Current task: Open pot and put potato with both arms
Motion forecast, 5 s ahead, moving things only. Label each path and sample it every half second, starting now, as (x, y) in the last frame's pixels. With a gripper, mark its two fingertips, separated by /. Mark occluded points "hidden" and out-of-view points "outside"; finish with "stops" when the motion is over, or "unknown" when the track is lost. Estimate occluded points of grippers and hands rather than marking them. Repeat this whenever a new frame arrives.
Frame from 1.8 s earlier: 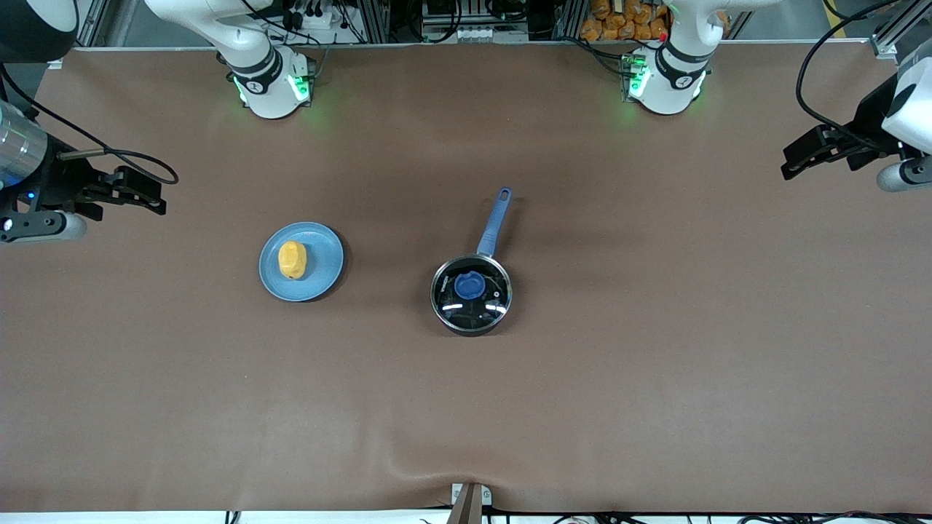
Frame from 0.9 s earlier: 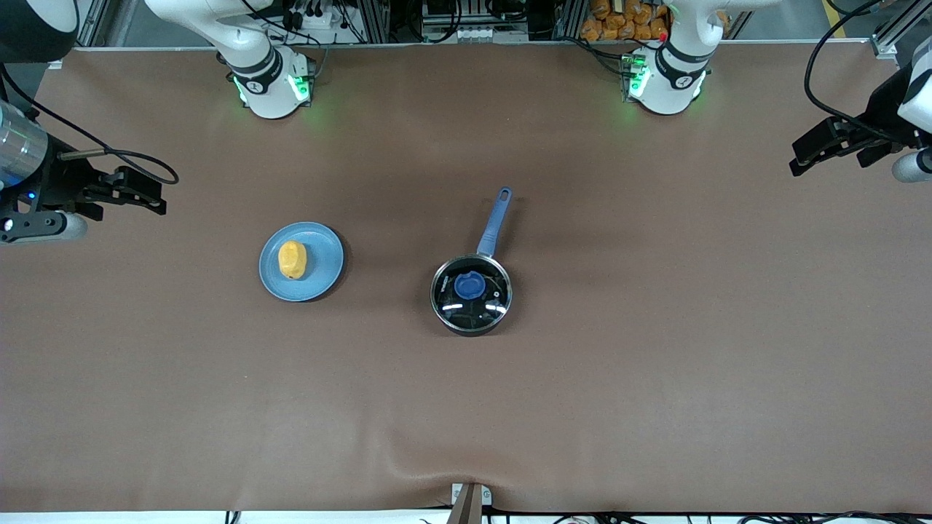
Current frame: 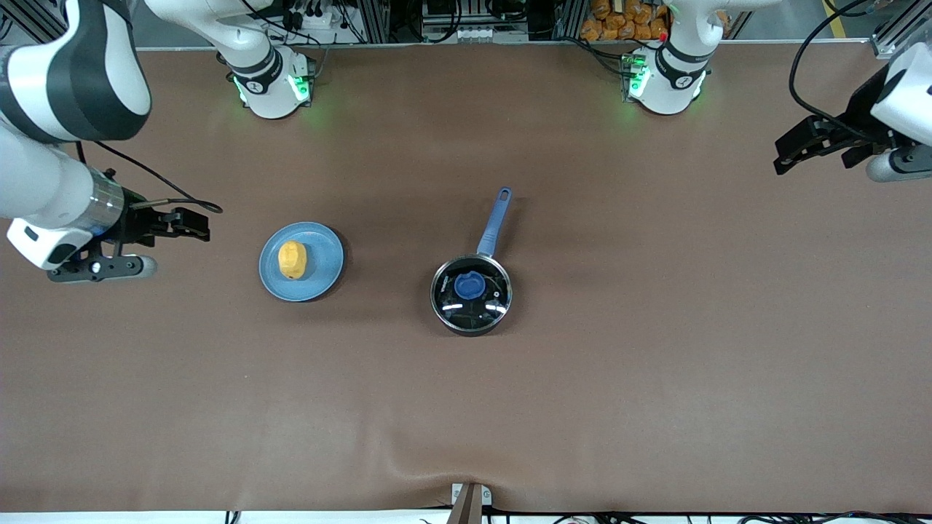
yellow potato: (293, 261) (293, 261) (293, 261) (293, 261) (293, 261) (293, 261) (293, 261) (293, 261) (293, 261) (252, 250) (238, 246)
glass lid with blue knob: (472, 293) (472, 293) (472, 293) (472, 293) (472, 293) (472, 293) (472, 293) (472, 293) (472, 293) (474, 291) (532, 279)
robot's left gripper: (779, 170)/(842, 163) (733, 186)/(794, 181) (577, 232)/(630, 222) (490, 257)/(536, 245) (470, 272)/(514, 258) (457, 290)/(499, 278) (454, 295)/(495, 284) (452, 292)/(493, 283) (451, 290)/(489, 281) (456, 288)/(484, 282) (496, 274)/(529, 264)
robot's right gripper: (154, 241)/(205, 235) (166, 244)/(215, 238) (167, 244)/(216, 239) (188, 258)/(234, 253) (228, 267)/(269, 262) (251, 270)/(290, 266) (265, 267)/(302, 263) (269, 262)/(304, 259) (283, 260)/(303, 258) (240, 250)/(264, 247) (221, 249)/(248, 245)

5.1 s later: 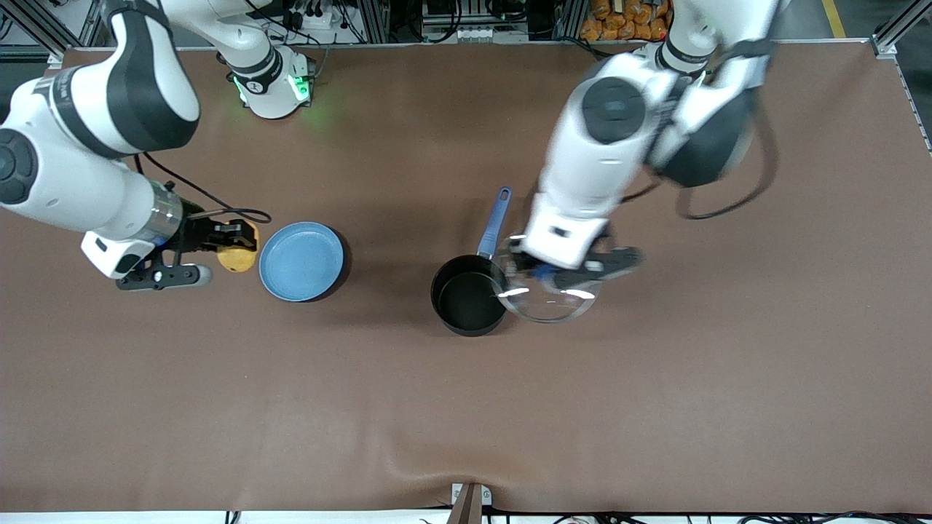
yellow potato: (237, 246) hidden hidden hidden hidden (475, 298) stops
glass lid with blue knob: (546, 277) (595, 288) (645, 300) (694, 311) stops
robot's left gripper: (529, 274)/(564, 263) (696, 297)/(728, 283) (709, 315)/(733, 303) (689, 315)/(713, 303) (722, 329)/(758, 311) (796, 274)/(843, 253) (823, 208)/(880, 191) (808, 189)/(866, 176) (809, 185)/(868, 172) (816, 184)/(876, 172) (819, 184)/(878, 172)
robot's right gripper: (227, 248)/(254, 245) (308, 240)/(336, 240) (406, 266)/(432, 267) (438, 291)/(462, 292) (460, 290)/(483, 292) (463, 296)/(485, 298) (458, 295)/(496, 299) (430, 279)/(474, 286) (316, 237)/(368, 244) (185, 177)/(241, 178) (102, 174)/(160, 173)

